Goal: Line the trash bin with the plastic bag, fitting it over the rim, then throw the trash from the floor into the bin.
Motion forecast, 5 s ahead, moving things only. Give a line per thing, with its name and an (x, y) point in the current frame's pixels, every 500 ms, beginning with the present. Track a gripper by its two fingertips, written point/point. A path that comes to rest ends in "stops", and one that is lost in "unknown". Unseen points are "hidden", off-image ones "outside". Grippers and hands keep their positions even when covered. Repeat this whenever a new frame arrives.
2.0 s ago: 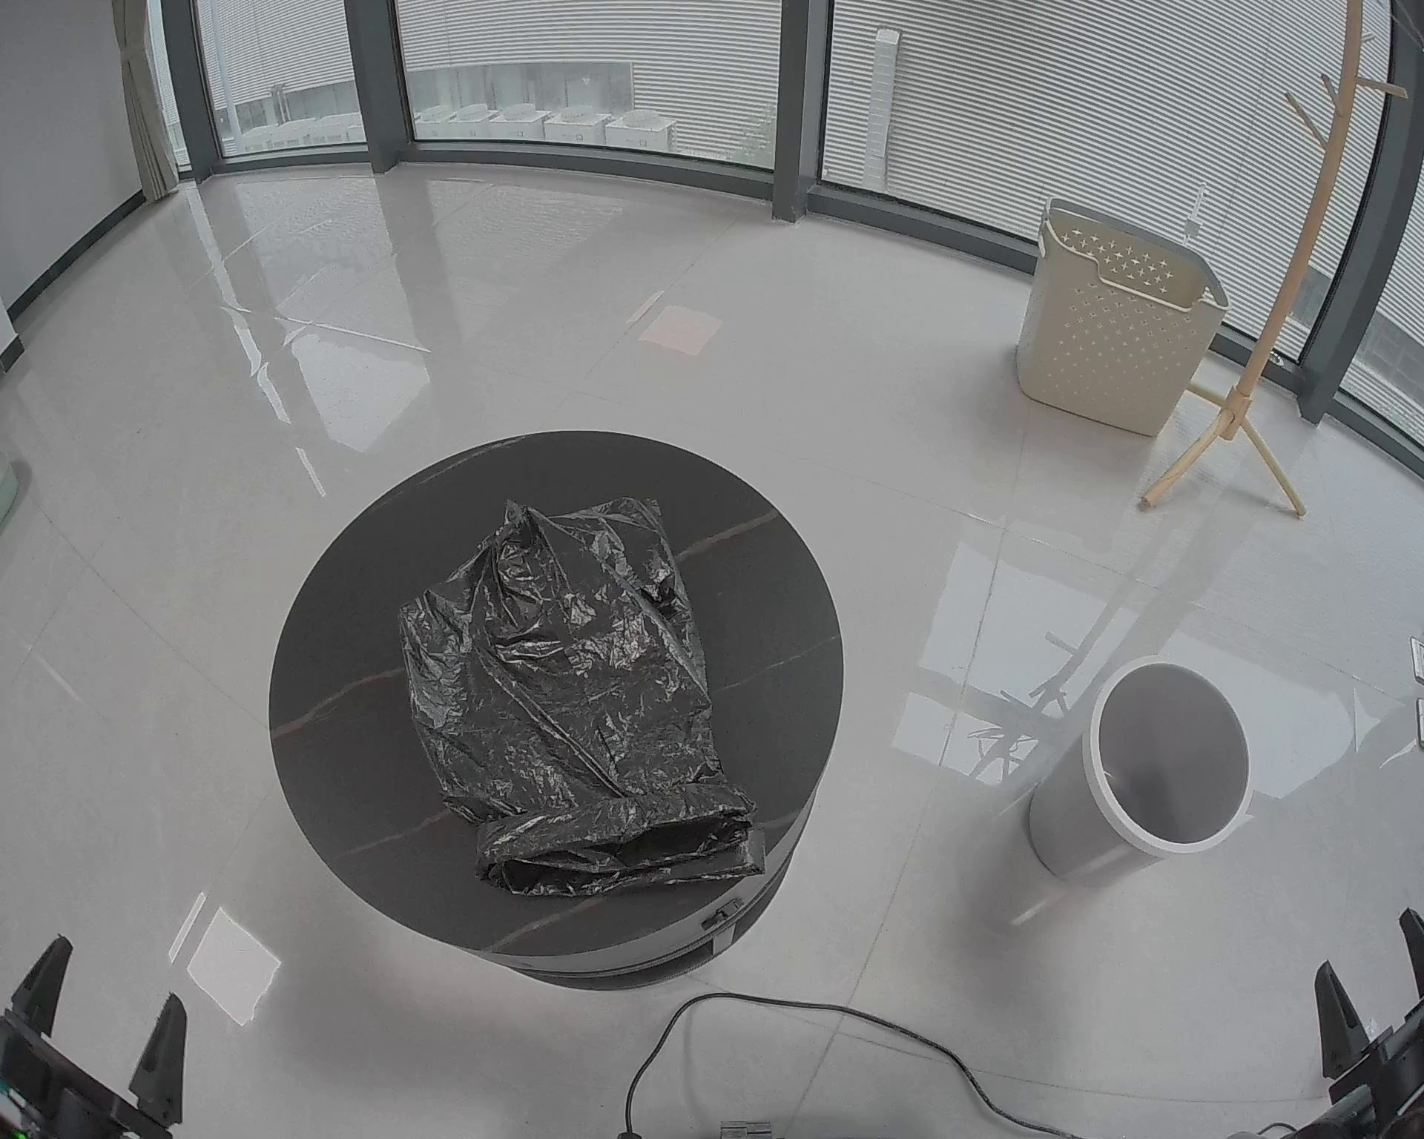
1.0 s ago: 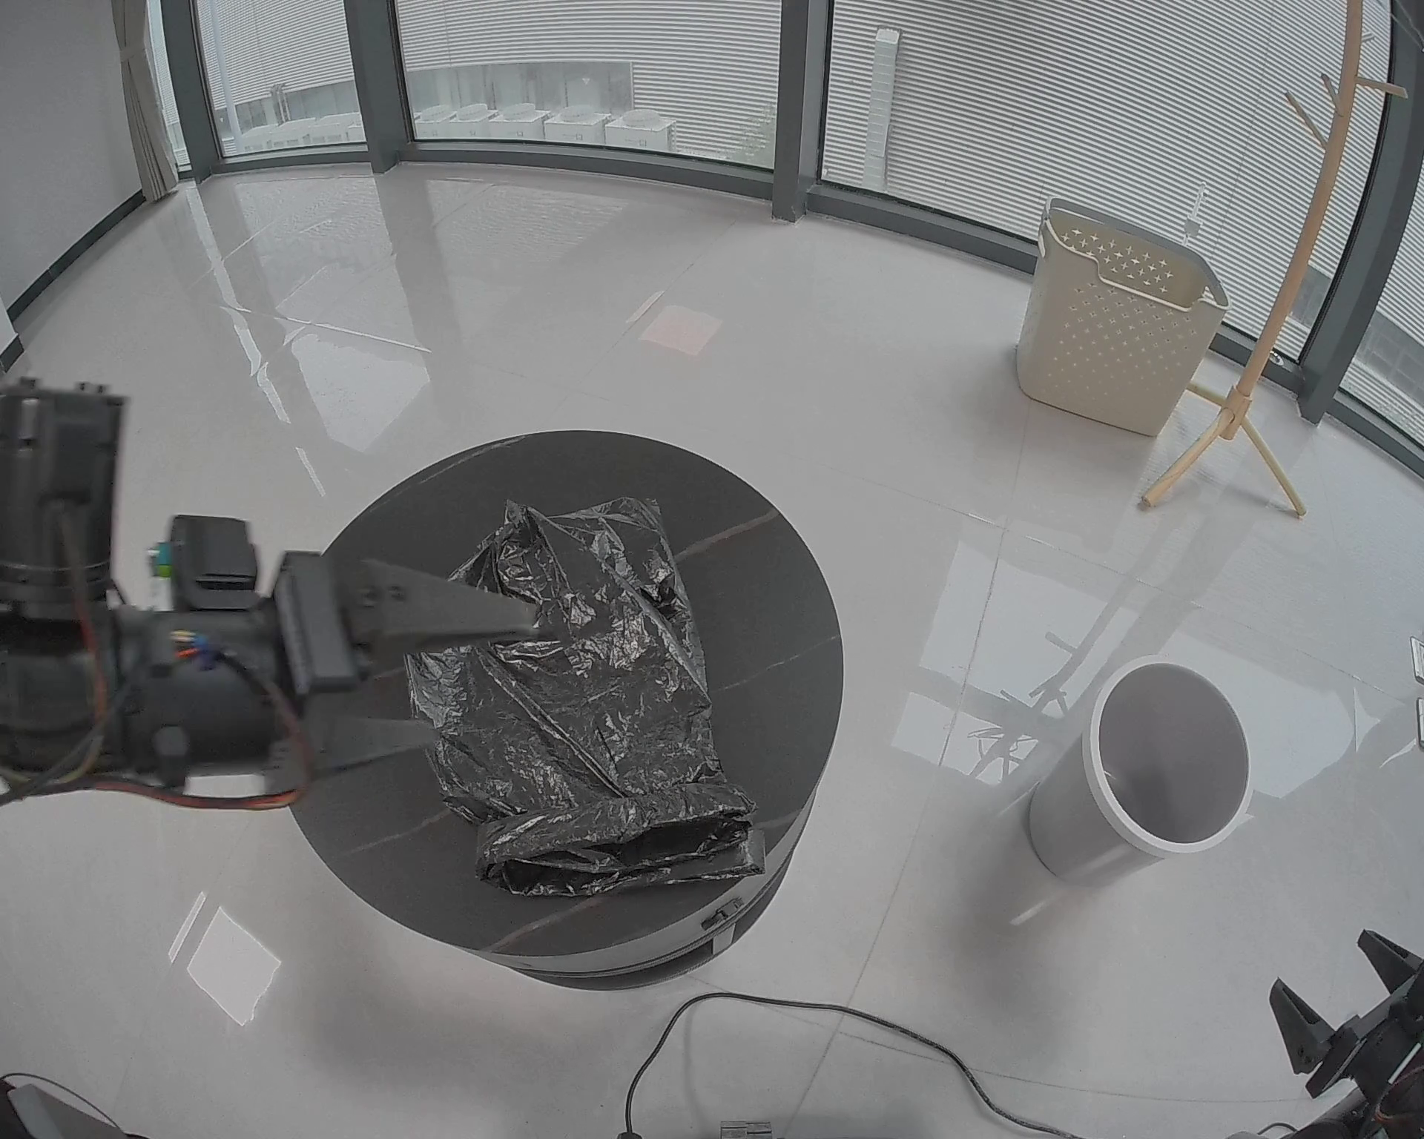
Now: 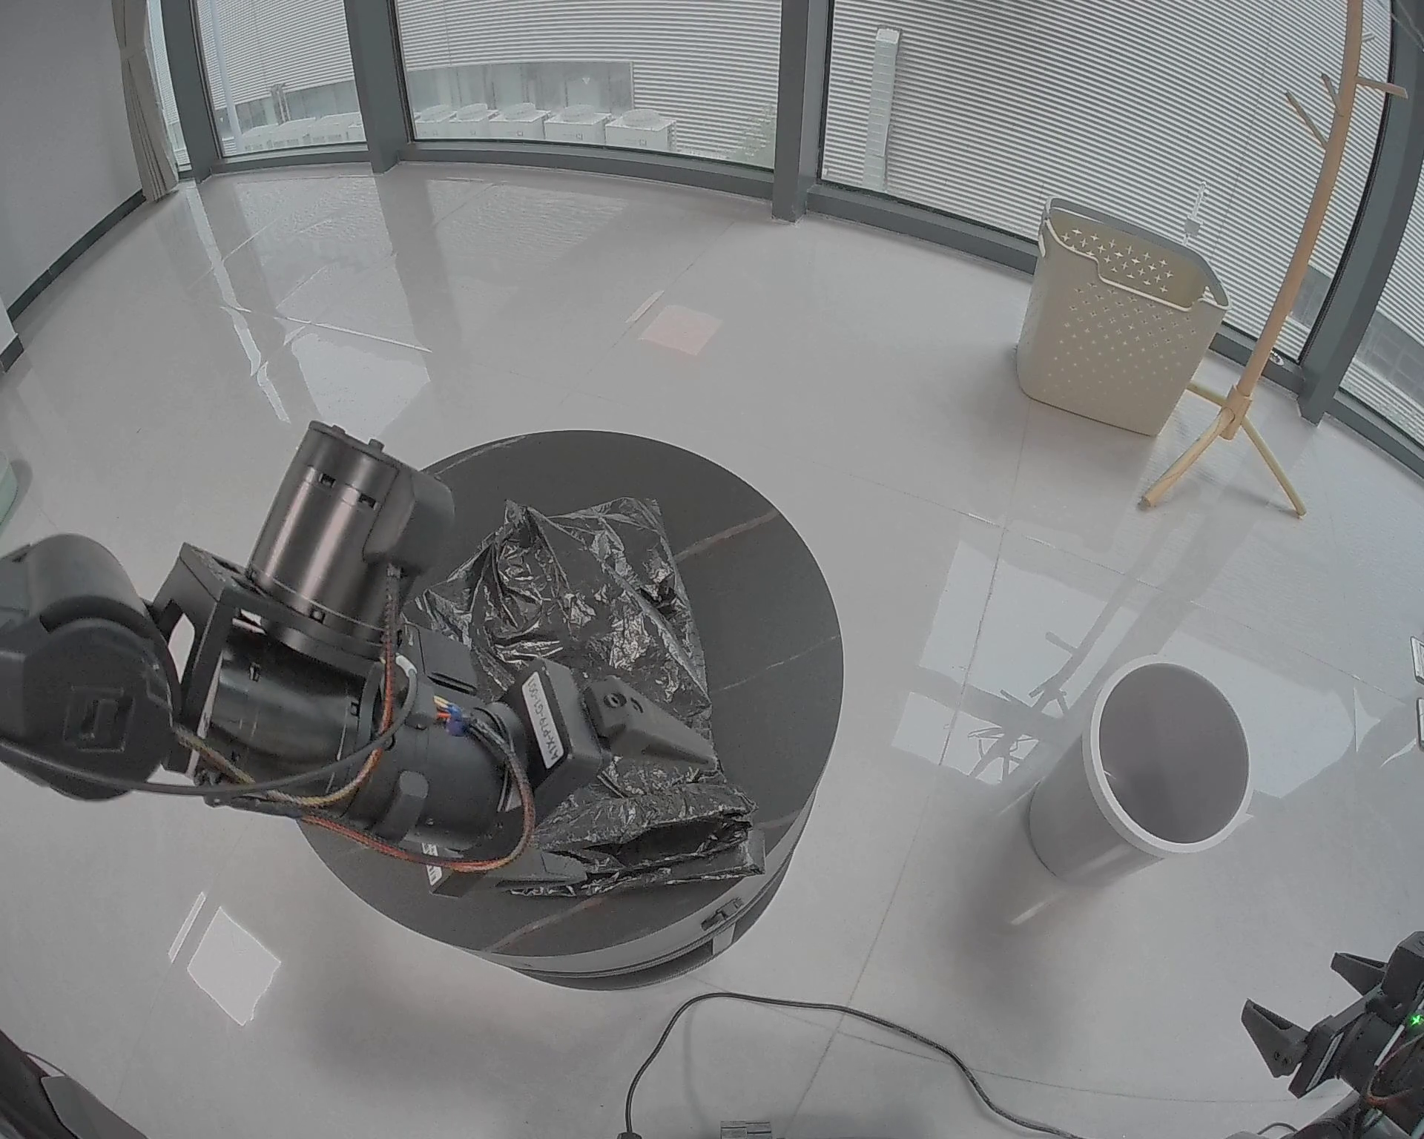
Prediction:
black plastic trash bag: (574, 699) (574, 699) (574, 699) (574, 699) (574, 699) (574, 699) (575, 697) (576, 695) (590, 685) (613, 666) (643, 654)
robot's left gripper: (586, 874)/(713, 772) (590, 902)/(694, 797) (657, 936)/(773, 836) (627, 949)/(738, 851) (596, 936)/(697, 838) (588, 914)/(683, 816) (592, 910)/(684, 817) (570, 903)/(664, 818) (553, 880)/(648, 802) (561, 867)/(632, 809) (604, 808)/(608, 806)

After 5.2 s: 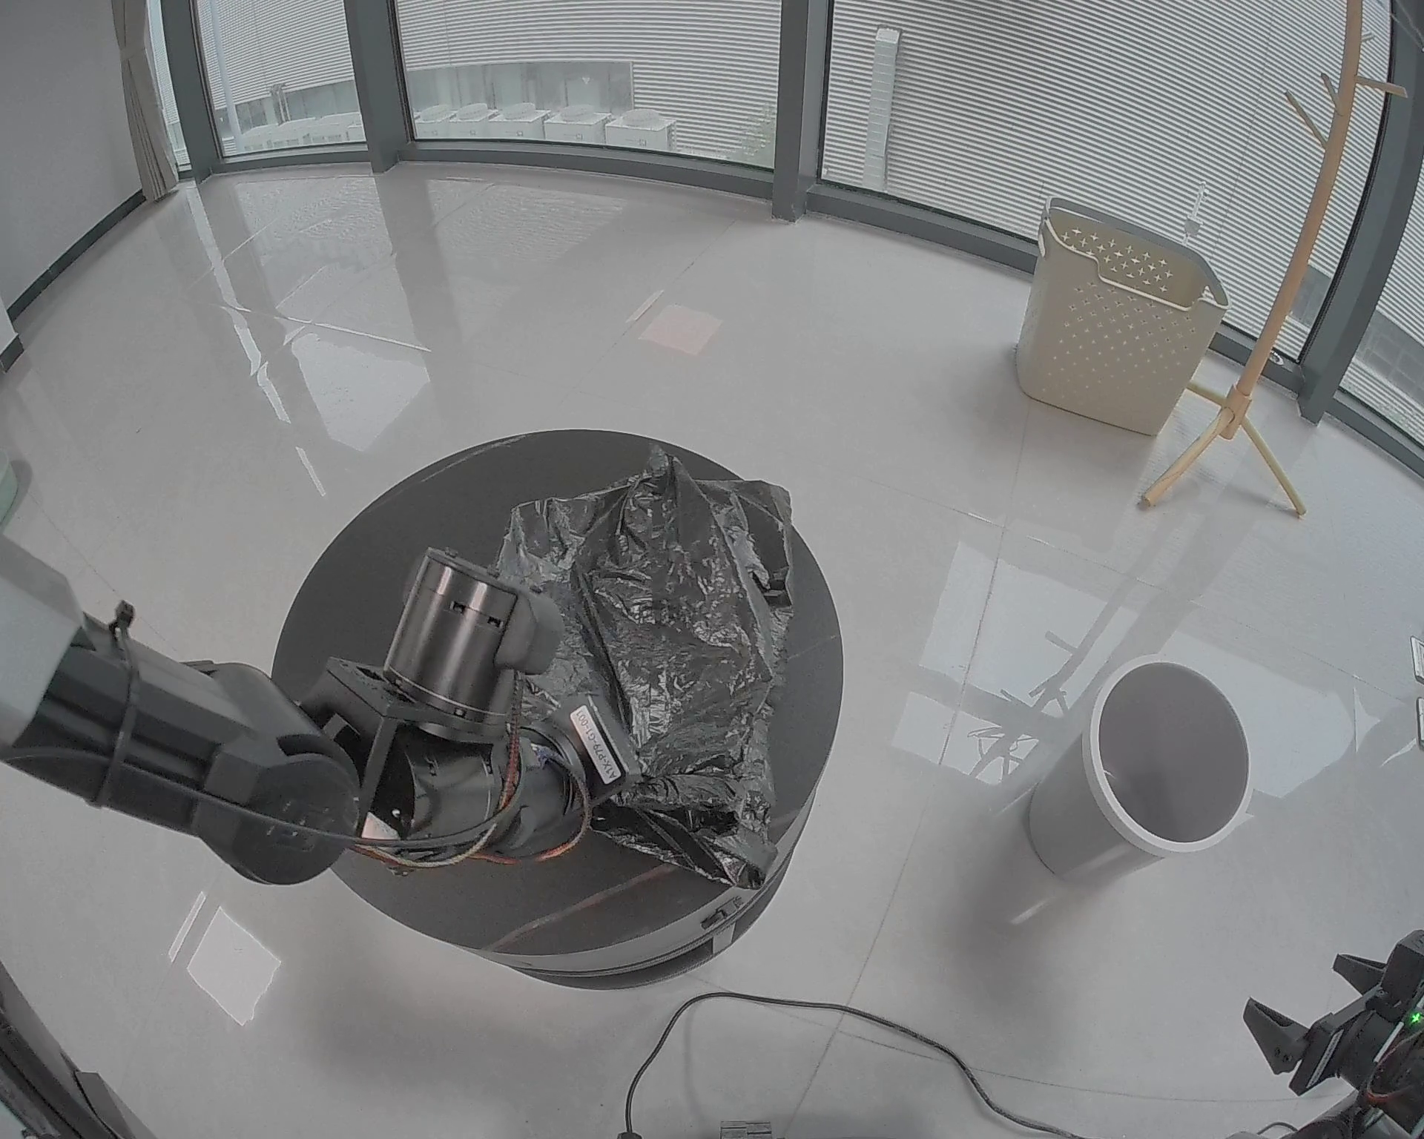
black plastic trash bag: (656, 652) (716, 607) (776, 563) (828, 537) (840, 592) (813, 651) (789, 642) (770, 700) (773, 740) (783, 774) (781, 770)
robot's left gripper: (615, 784)/(619, 781) (685, 702)/(691, 701) (751, 627)/(759, 627) (817, 627)/(824, 629) (862, 645)/(870, 647) (814, 751)/(821, 755) (762, 759)/(769, 762) (758, 797)/(764, 800) (754, 862)/(759, 866) (781, 859)/(786, 862) (799, 851)/(804, 854)
robot's right gripper: (1262, 989)/(1345, 948) (1262, 989)/(1346, 948) (1265, 987)/(1348, 944) (1272, 980)/(1355, 941) (1275, 978)/(1357, 941) (1276, 977)/(1358, 940) (1277, 977)/(1359, 939) (1276, 977)/(1358, 939) (1289, 970)/(1372, 927) (1361, 858)/outside (1239, 664)/(1311, 646)

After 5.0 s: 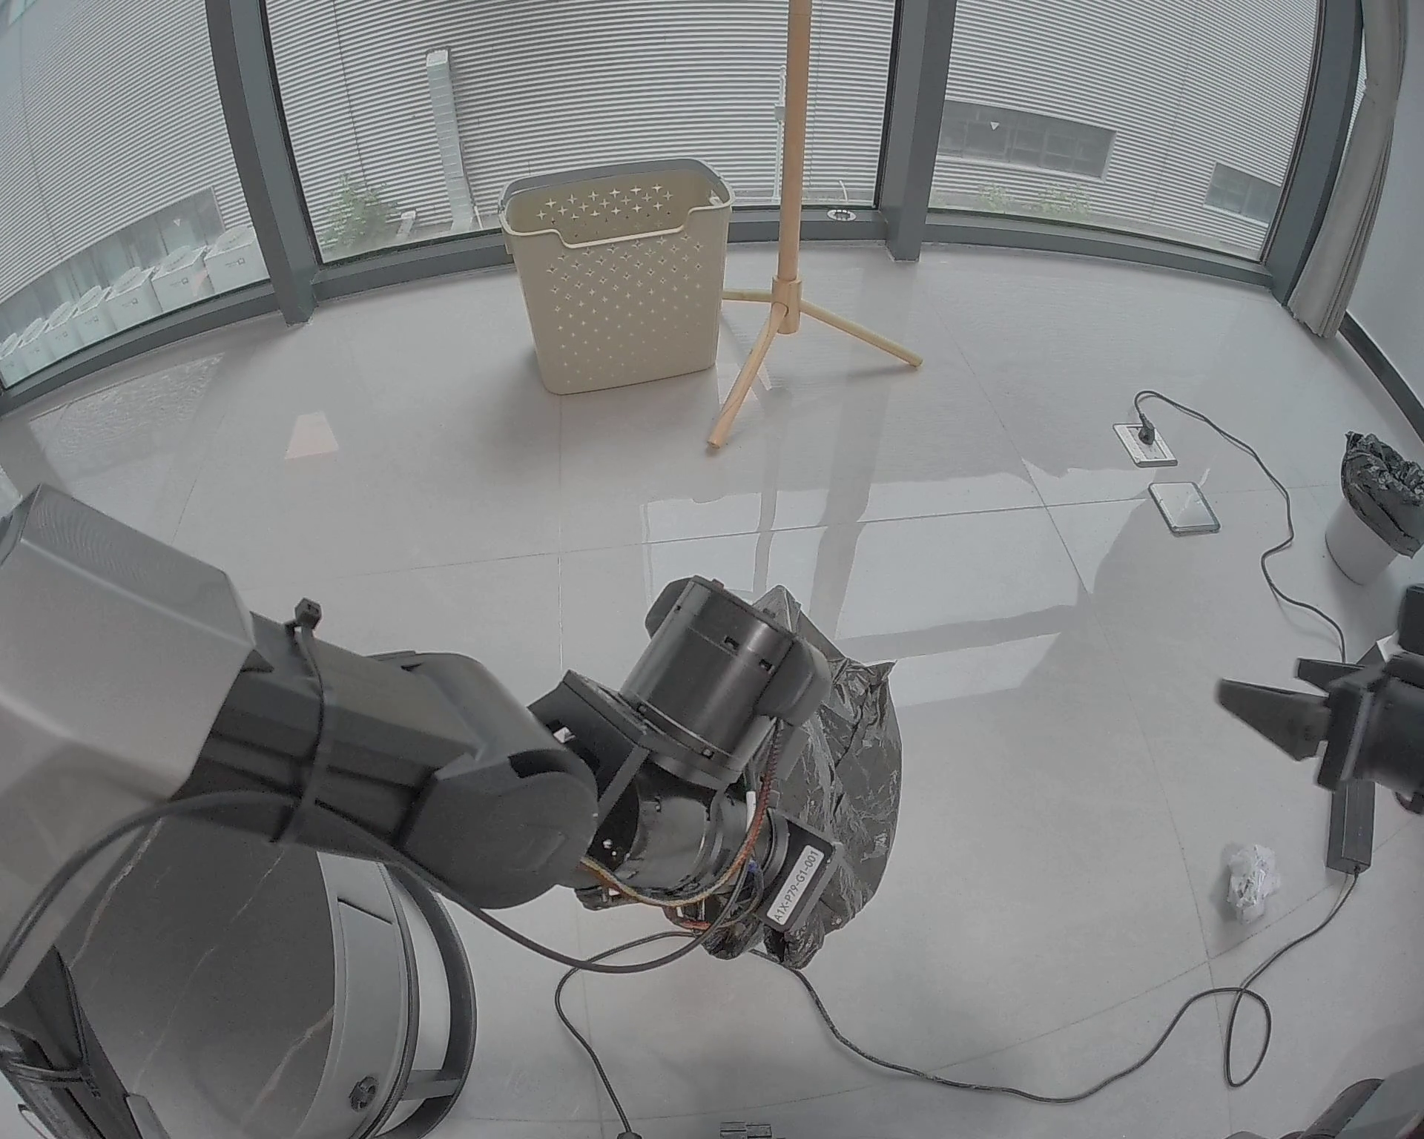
black plastic trash bag: (781, 770) (785, 727) (787, 709) (777, 716) (779, 694) (775, 705) (769, 725) (769, 749) (769, 767) (765, 764) (761, 752)
robot's left gripper: (799, 851)/(804, 854) (818, 756)/(824, 757) (806, 730)/(811, 731) (797, 741)/(802, 742) (773, 688)/(778, 690) (778, 717)/(782, 719) (767, 745)/(772, 748) (769, 770)/(773, 772) (752, 804)/(756, 806) (724, 843)/(728, 844) (744, 735)/(748, 736)
robot's right gripper: (1239, 664)/(1311, 646) (884, 740)/(996, 709) (844, 765)/(954, 719) (786, 741)/(907, 678) (812, 768)/(932, 695) (784, 781)/(907, 694) (785, 804)/(907, 717) (765, 836)/(895, 765) (783, 894)/(911, 822) (798, 912)/(925, 846) (798, 920)/(924, 855)

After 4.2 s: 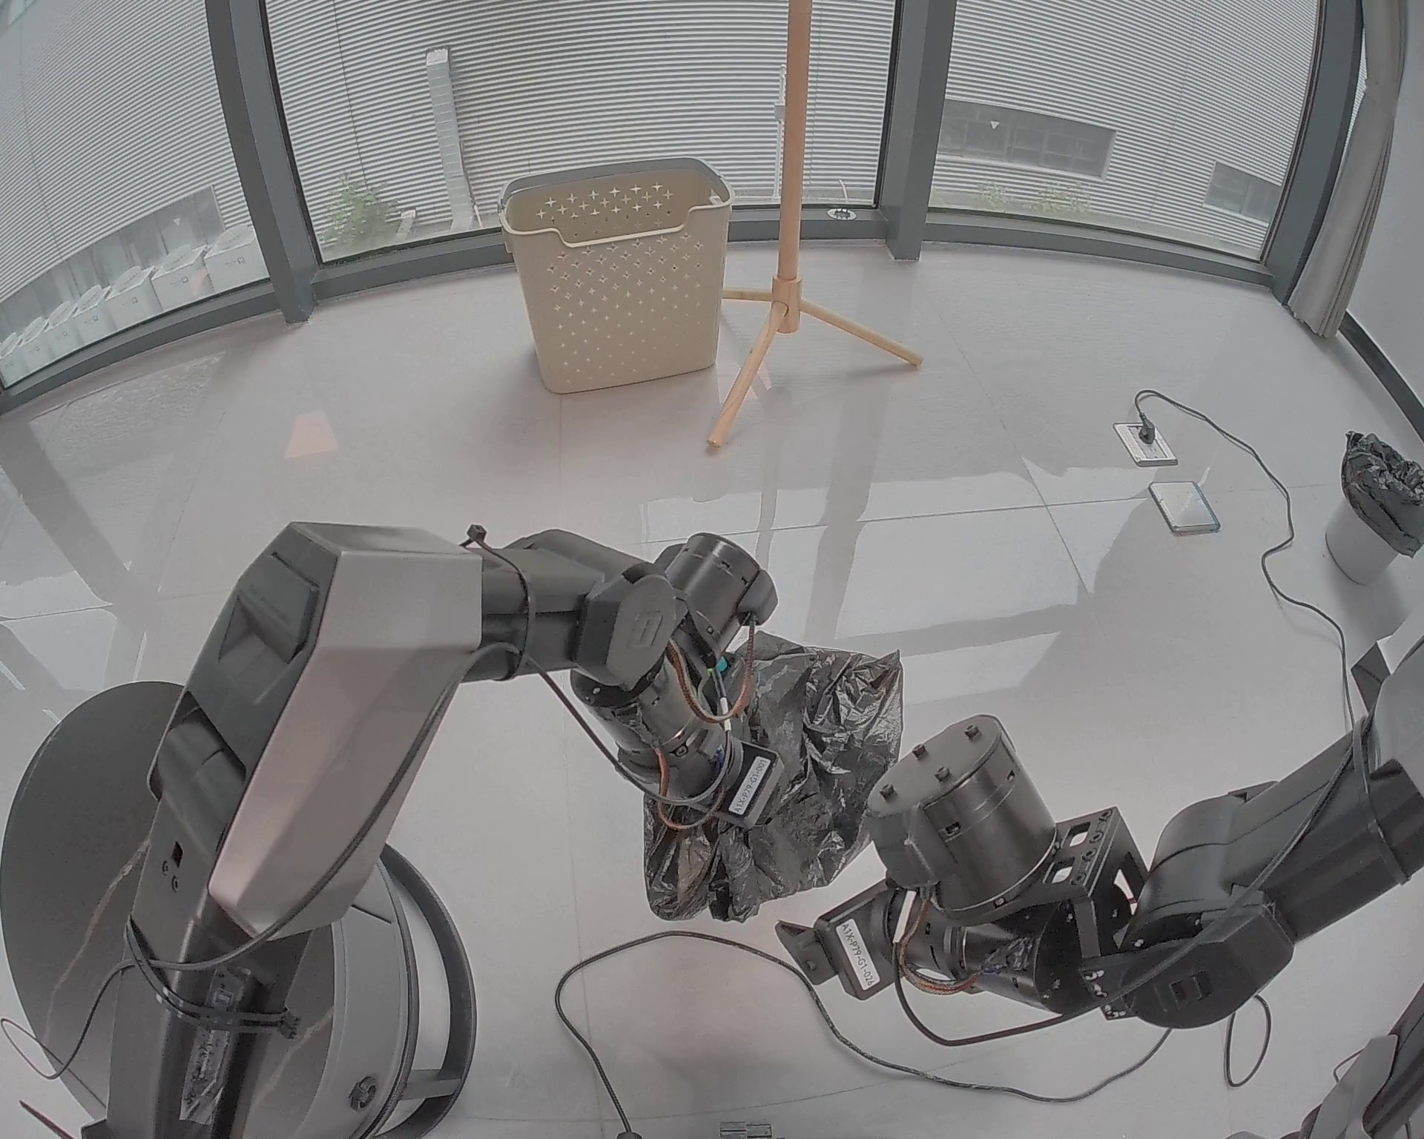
black plastic trash bag: (768, 772) (764, 759) (760, 747) (757, 735) (761, 731) (765, 726) (766, 724) (759, 729) (753, 734) stops
robot's left gripper: (741, 818)/(745, 820) (739, 796)/(743, 797) (750, 732)/(755, 733) (770, 739)/(775, 740) (775, 729)/(780, 730) (787, 730)/(792, 731) (785, 731)/(790, 732) (775, 733)/(780, 734) (755, 745)/(760, 746) (760, 745)/(764, 747) (753, 758)/(758, 760)
robot's right gripper: (790, 905)/(917, 834) (801, 916)/(927, 851) (771, 888)/(899, 829) (770, 822)/(892, 769) (772, 823)/(891, 771) (786, 795)/(904, 750) (856, 754)/(885, 744) (860, 735)/(866, 733) (819, 746)/(936, 712) (808, 765)/(909, 733) (858, 756)/(864, 754)

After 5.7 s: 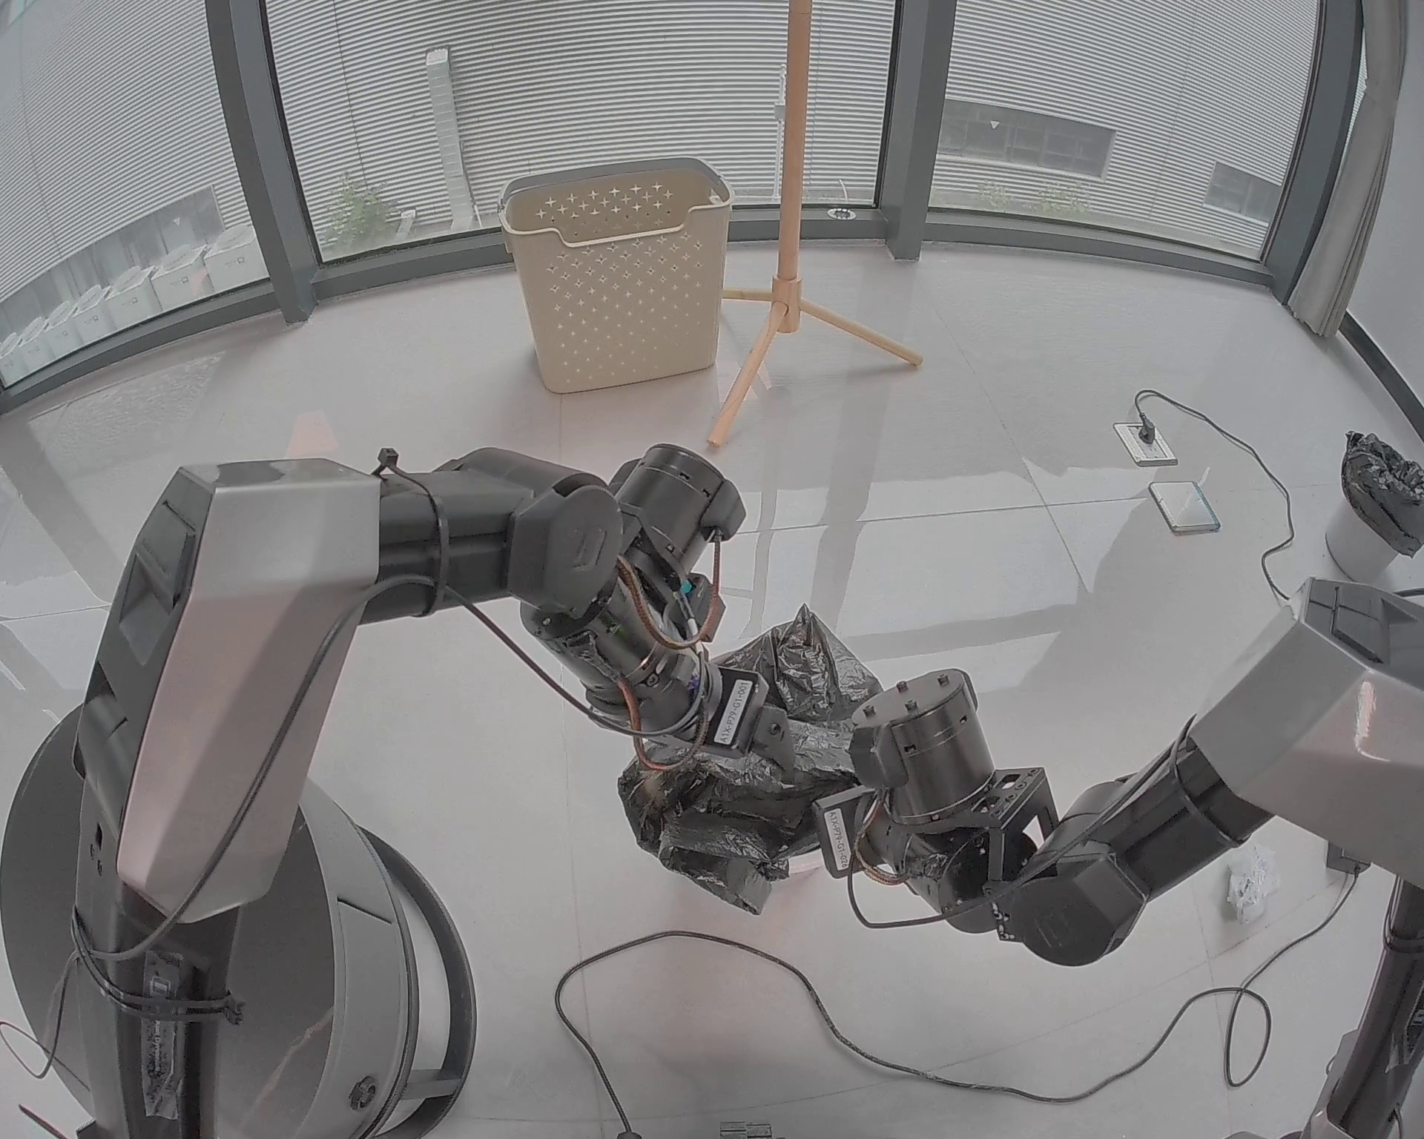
robot's left gripper: (678, 743)/(794, 772) (625, 774)/(726, 819) (690, 764)/(703, 771) (693, 715)/(697, 717) (682, 700)/(687, 702) (653, 697)/(657, 700) (646, 715)/(650, 718) (655, 715)/(659, 717) (651, 728)/(655, 731) (654, 714)/(658, 717) (659, 716)/(663, 718)
robot's right gripper: (866, 763)/(872, 762) (889, 743)/(895, 741) (897, 751)/(903, 749) (900, 764)/(906, 763) (889, 700)/(894, 699) (826, 757)/(833, 756) (796, 807)/(803, 806) (837, 774)/(843, 774) (792, 840)/(798, 840) (841, 795)/(847, 795) (793, 789)/(897, 792)

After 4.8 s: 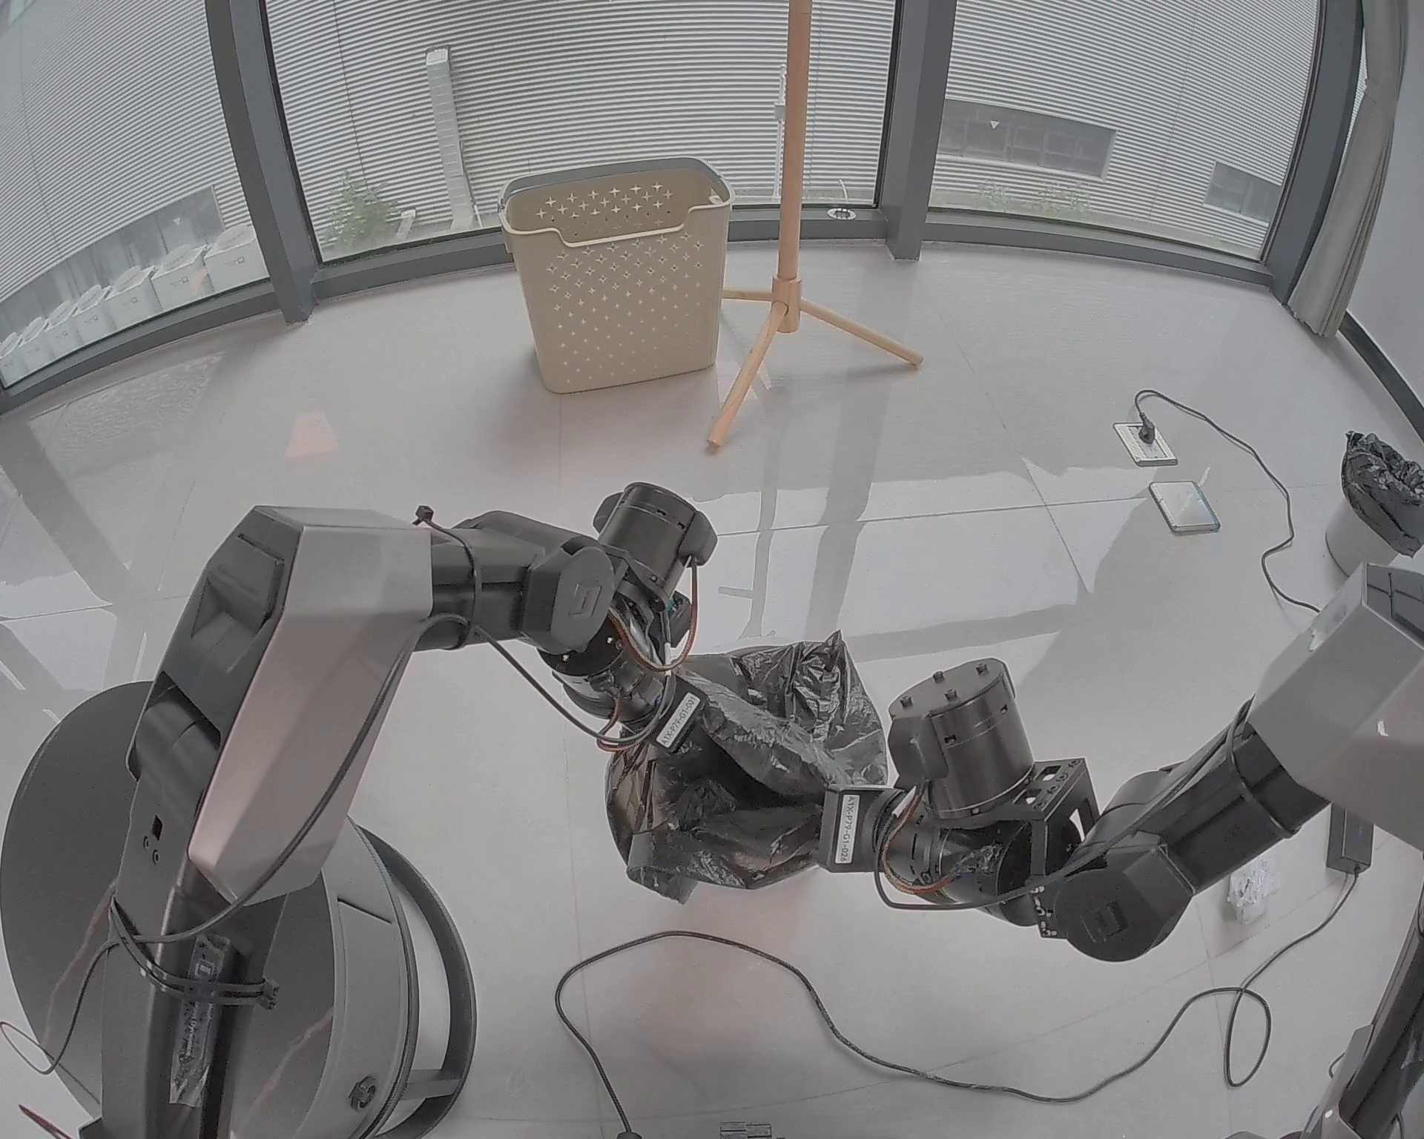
robot's left gripper: (659, 716)/(663, 719) (668, 709)/(672, 712) (681, 705)/(685, 707) stops
robot's right gripper: (841, 785)/(862, 786) (794, 780)/(912, 785) (864, 675)/(918, 686) (859, 655)/(864, 656) (828, 705)/(832, 705) (814, 725)/(818, 726) (858, 645)/(863, 647) (850, 775)/(968, 772) (789, 847)/(916, 830) (757, 836)/(874, 813) (813, 788)/(818, 787)

